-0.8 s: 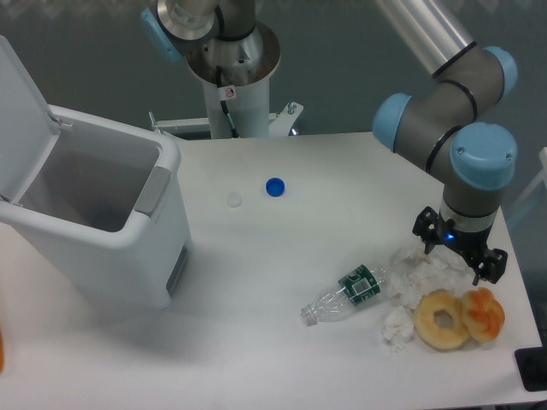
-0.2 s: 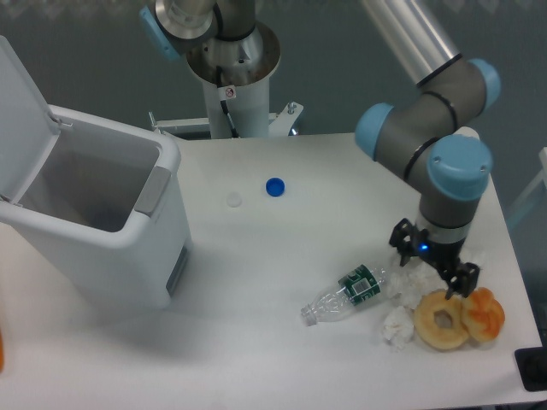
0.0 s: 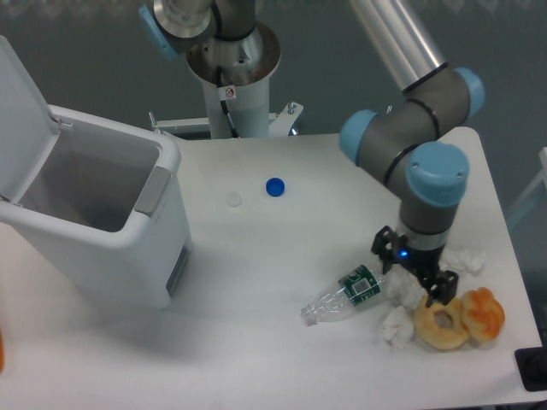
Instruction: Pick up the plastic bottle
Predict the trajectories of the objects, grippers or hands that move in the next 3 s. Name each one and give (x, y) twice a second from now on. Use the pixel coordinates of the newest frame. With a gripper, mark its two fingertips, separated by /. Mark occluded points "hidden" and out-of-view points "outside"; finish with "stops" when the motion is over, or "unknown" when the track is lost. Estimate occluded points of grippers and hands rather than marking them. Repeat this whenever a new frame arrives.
gripper: (429, 302)/(388, 272) (397, 315)/(357, 285) (349, 323)/(310, 295) (329, 324)/(294, 294) (328, 326)/(296, 300) (321, 328)/(296, 307) (313, 323)/(306, 318)

